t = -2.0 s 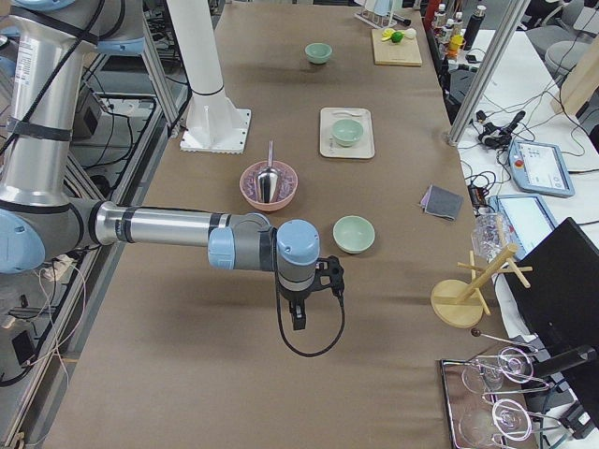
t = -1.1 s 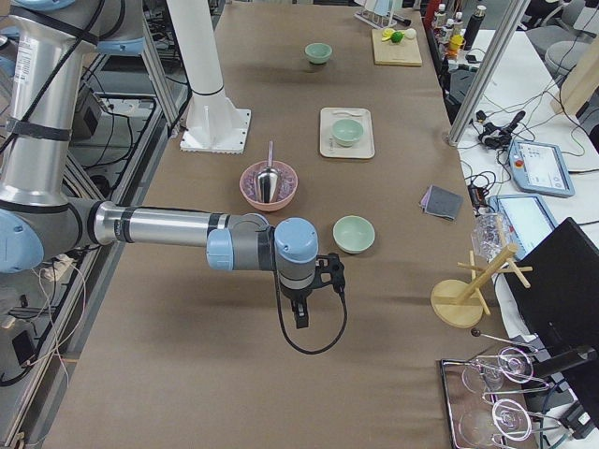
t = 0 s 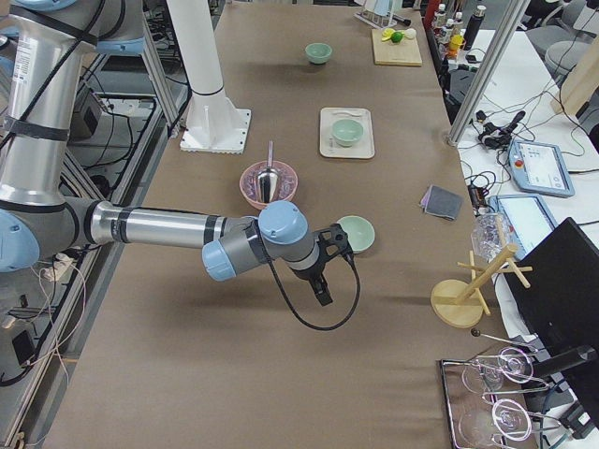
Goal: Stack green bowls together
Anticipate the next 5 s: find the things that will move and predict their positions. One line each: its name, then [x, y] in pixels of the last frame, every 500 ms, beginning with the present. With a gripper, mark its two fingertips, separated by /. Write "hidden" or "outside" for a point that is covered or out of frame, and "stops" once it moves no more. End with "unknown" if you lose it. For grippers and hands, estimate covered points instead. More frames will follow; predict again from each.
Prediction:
green bowl: [318, 53] [318, 53] [318, 53] [318, 53] [318, 53] [321, 58] [327, 69] [333, 80] [337, 92] [340, 105] [343, 119]
robot's left gripper: outside [341, 14]/[335, 20] [328, 34]/[324, 39] [323, 43]/[319, 48] [320, 48]/[320, 49] [321, 48]/[321, 49] [327, 49]/[327, 49] [335, 62]/[335, 63] [339, 89]/[338, 89] [345, 105]/[345, 105] [343, 113]/[343, 114]

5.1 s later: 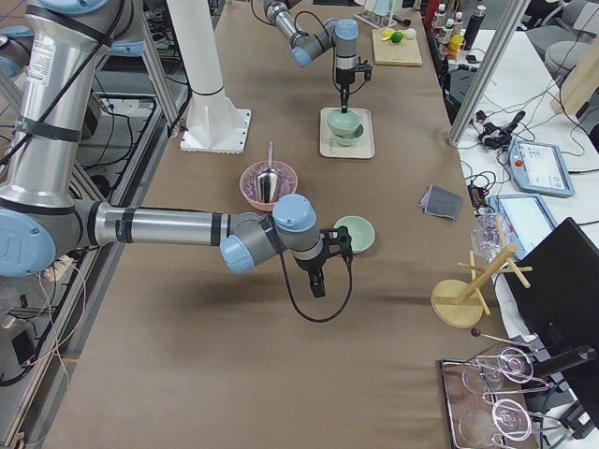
robot's left gripper: [343, 113]/[343, 114] [346, 115]/[346, 115] [349, 117]/[348, 118] [349, 118]/[349, 118] [348, 118]/[348, 119] [347, 119]/[347, 120] [347, 119]/[347, 120] [349, 112]/[348, 120] [353, 81]/[350, 90] [358, 30]/[351, 39] [355, 12]/[347, 20]
robot's right gripper: [318, 263]/[322, 292] [318, 263]/[322, 292] [318, 263]/[322, 292] [318, 263]/[322, 292] [318, 263]/[322, 292] [318, 263]/[322, 292] [318, 263]/[322, 292] [318, 263]/[322, 292] [331, 256]/[337, 285] [352, 243]/[355, 269] [354, 233]/[355, 254]

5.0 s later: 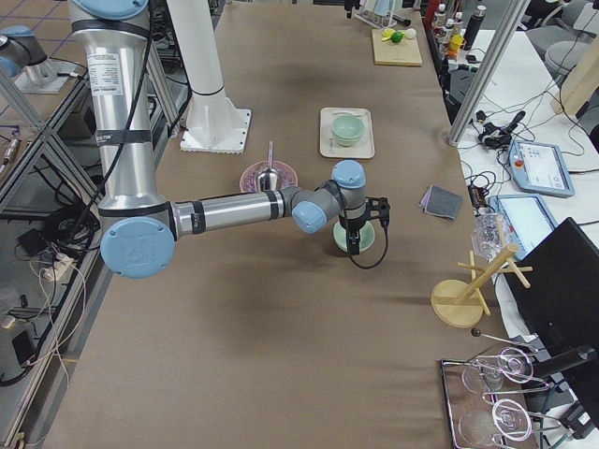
green bowl: [354, 235] [354, 235] [354, 235] [357, 226] [360, 218] [359, 186] [356, 146] [354, 123] [352, 124] stops
robot's left gripper: [355, 12]/[347, 20] [355, 11]/[347, 19] [354, 10]/[347, 19] [354, 11]/[347, 19] [353, 9]/[346, 17] outside/[344, 6] outside outside stops
robot's right gripper: [354, 233]/[355, 254] [352, 239]/[352, 254] [349, 245]/[350, 257] [350, 252]/[350, 253] [358, 236]/[358, 238] [369, 201]/[369, 202] [359, 151]/[359, 152] [343, 128]/[343, 129] [342, 130]/[342, 131] stops

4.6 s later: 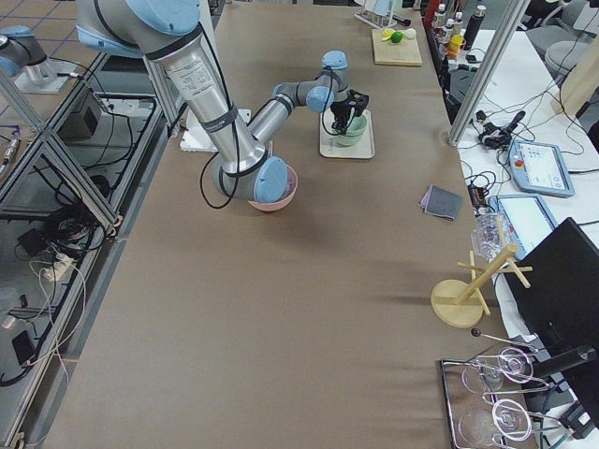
robot's right gripper: [344, 134]/[344, 135] [343, 135]/[343, 136] [342, 136]/[342, 137] [346, 130]/[342, 140] [357, 133]/[354, 149] [374, 171]/[377, 190] [365, 244]/[374, 268] [323, 301]/[328, 333] [294, 318]/[296, 353] [294, 322]/[297, 357] [299, 298]/[298, 332]

